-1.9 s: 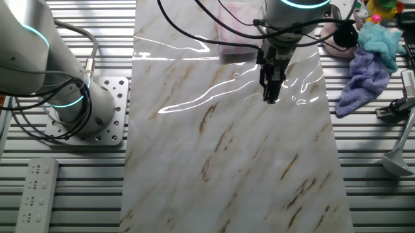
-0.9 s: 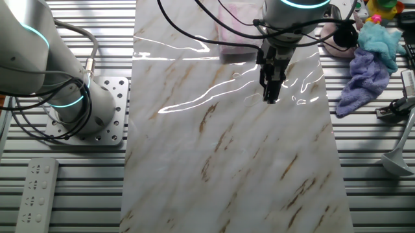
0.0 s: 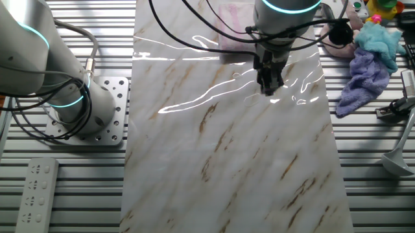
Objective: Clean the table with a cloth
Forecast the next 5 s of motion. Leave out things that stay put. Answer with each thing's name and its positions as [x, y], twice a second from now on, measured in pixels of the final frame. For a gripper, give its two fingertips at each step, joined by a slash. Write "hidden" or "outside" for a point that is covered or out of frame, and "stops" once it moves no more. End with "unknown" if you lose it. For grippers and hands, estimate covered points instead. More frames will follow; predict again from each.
gripper: [261, 75]/[265, 92] [258, 84]/[260, 87] [256, 86]/[256, 86] [256, 86]/[256, 86] [256, 86]/[256, 86] [256, 86]/[256, 86] [261, 68]/[261, 68] [264, 57]/[264, 57] [262, 56]/[262, 56] [251, 37]/[256, 45] [249, 34]/[255, 45]

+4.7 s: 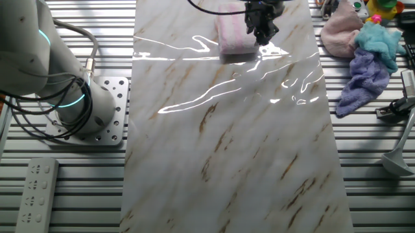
gripper: [250, 36]/[256, 45] [249, 32]/[256, 46] [246, 25]/[255, 44] [240, 28]/[249, 49] [242, 29]/[249, 50] [242, 29]/[246, 50] [243, 23]/[247, 43] [239, 25]/[244, 46] [238, 30]/[243, 49] [239, 39]/[242, 48] [242, 44]/[243, 46]

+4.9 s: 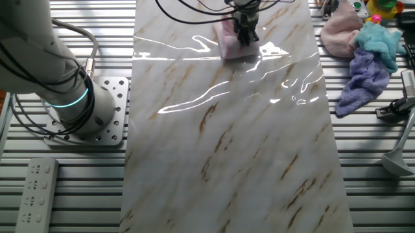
pink and white striped cloth: [237, 34] [236, 39] [236, 45] [236, 47] [236, 47] [234, 60] [232, 74] [232, 74] [232, 74] [235, 79] [242, 83]
gripper: [242, 44]/[243, 46] [244, 51]/[245, 53] [244, 55]/[245, 57] [244, 55]/[245, 56] [244, 55]/[245, 57] [241, 68]/[242, 70] [241, 80]/[243, 82] [241, 81]/[243, 83] [241, 80]/[242, 82] [245, 85]/[246, 86] [255, 90]/[257, 92]

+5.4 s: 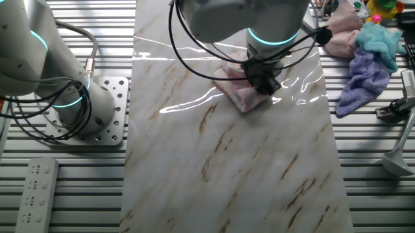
pink and white striped cloth: [243, 85] [243, 84] [243, 85] [244, 97] [243, 103] [243, 103] [243, 103] [243, 107] [242, 115] [241, 120] [241, 121]
gripper: [256, 90]/[258, 92] [256, 90]/[258, 92] [256, 92]/[258, 94] [256, 102]/[258, 104] [256, 112]/[258, 113] [257, 111]/[258, 113] [257, 111]/[258, 113] [256, 111]/[258, 113] [256, 123]/[258, 125] [255, 129]/[257, 131] [255, 129]/[257, 131]

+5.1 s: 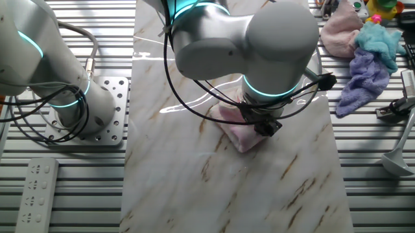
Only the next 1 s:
gripper: [254, 128]/[257, 130] [248, 117]/[264, 131] [243, 95]/[270, 118]

